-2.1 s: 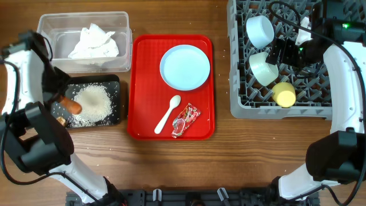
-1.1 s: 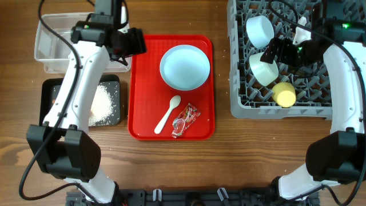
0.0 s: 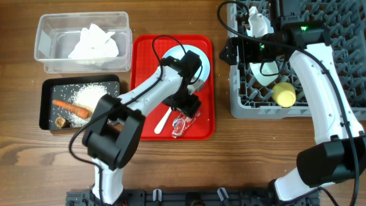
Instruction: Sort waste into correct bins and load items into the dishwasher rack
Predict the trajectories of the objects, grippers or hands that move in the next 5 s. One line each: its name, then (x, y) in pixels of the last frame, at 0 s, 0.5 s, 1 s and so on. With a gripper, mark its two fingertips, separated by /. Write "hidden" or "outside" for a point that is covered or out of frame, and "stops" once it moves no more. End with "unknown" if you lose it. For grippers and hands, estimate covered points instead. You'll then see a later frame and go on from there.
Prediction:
red snack wrapper: (186, 120) (184, 121) (172, 103) (154, 84) (153, 86) (155, 90) (124, 60) hidden (97, 39) stops
robot's left gripper: (177, 107)/(194, 116) (189, 124)/(189, 124) (164, 73)/(164, 73) (129, 59)/(146, 58) (139, 75)/(161, 79) (160, 90)/(160, 90) (119, 10)/(119, 10) (89, 26)/(117, 21) (145, 72)/(173, 79) (162, 101)/(187, 110) (121, 71)/(149, 66)
robot's right gripper: (221, 56)/(245, 54) (222, 54)/(247, 53) (222, 55)/(247, 53) (222, 55)/(248, 54) (223, 56)/(249, 55) (223, 57)/(249, 55) (223, 55)/(249, 53) (223, 53)/(248, 51) (222, 43)/(248, 44) (216, 48)/(242, 47) (194, 60)/(212, 63)

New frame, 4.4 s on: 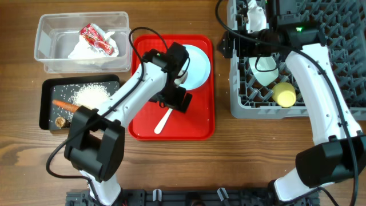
light blue plate: (185, 68) (184, 67) (183, 67) (182, 67) (202, 38) (235, 25) (277, 25) (296, 27) (280, 31) stops
white plastic spoon: (168, 114) (168, 114) (168, 114) (168, 114) (168, 114) (168, 114) (168, 114) (168, 114) (168, 114) (168, 114) (191, 96)
robot's left gripper: (159, 101)/(184, 110) (128, 73)/(157, 71) (91, 62)/(118, 50) (85, 60)/(112, 47) stops
robot's right gripper: (218, 47)/(244, 47) (196, 54)/(219, 56) (201, 75)/(211, 77) (203, 77)/(205, 78) (218, 50)/(218, 50) outside (345, 10)/(345, 10) (323, 19)/(332, 18) (283, 7)/(319, 8) (161, 100)/(185, 91) (178, 102)/(182, 101)

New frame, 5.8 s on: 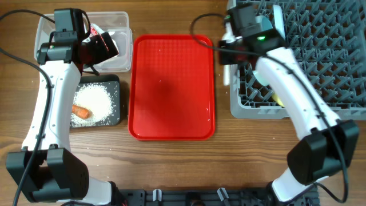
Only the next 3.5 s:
white plastic spoon: (227, 68) (236, 63) (240, 61) stops
robot's left gripper: (85, 59)/(112, 47) (85, 59)/(112, 47) (85, 59)/(112, 47) (85, 59)/(112, 47) (85, 59)/(112, 47) (85, 59)/(112, 47) (81, 42)/(110, 33) (94, 106)/(122, 103)
robot's right gripper: (227, 53)/(229, 53) (247, 56)/(266, 56) outside (291, 14)/(341, 12) (263, 99)/(299, 94) (255, 108)/(288, 102) stops

